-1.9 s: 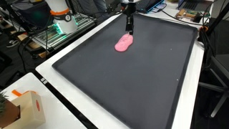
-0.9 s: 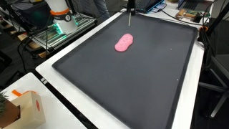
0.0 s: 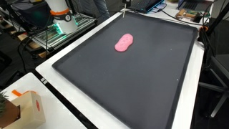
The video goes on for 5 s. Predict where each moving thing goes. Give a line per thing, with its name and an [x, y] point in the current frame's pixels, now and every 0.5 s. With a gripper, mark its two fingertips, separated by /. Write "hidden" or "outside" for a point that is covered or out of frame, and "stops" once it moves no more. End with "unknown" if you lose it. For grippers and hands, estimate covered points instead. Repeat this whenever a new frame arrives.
thin wooden stick: [125, 10] [125, 9] [125, 9] [125, 10] [124, 12] [123, 13] [120, 17] hidden hidden hidden hidden
gripper: [129, 7]/[129, 6] [129, 6]/[129, 5] [129, 6]/[129, 5] [130, 6]/[130, 5] [131, 6]/[132, 3] [127, 12]/[128, 9] [121, 20]/[123, 16] [119, 25]/[121, 21] [118, 32]/[119, 27] [116, 37]/[117, 33] [115, 39]/[116, 35]

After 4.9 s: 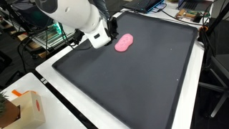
thin wooden stick: hidden hidden hidden hidden [121, 18] [121, 15] [120, 11] [120, 9] [122, 9] [125, 9] [127, 14]
gripper: [115, 39]/[116, 35] [115, 40]/[116, 36] [117, 39]/[118, 35] [120, 33]/[121, 28] [122, 24]/[124, 19] [123, 15]/[124, 12] [123, 11]/[124, 8] [123, 9]/[124, 6] [123, 9]/[124, 6] [128, 7]/[128, 5] [132, 11]/[132, 11]

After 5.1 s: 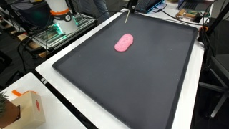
thin wooden stick: [128, 16] [129, 20] [129, 23] [130, 24] [130, 26] [130, 27] [131, 26] [131, 25] [131, 23] [129, 19] [128, 14]
gripper: [133, 13]/[132, 13] [135, 18]/[133, 18] [135, 20]/[134, 21] [135, 22]/[134, 23] [135, 23]/[134, 24] [135, 25]/[134, 26] [135, 26]/[134, 27] [136, 25]/[135, 25] [137, 21]/[136, 21] [135, 17]/[134, 17] [132, 12]/[132, 11]

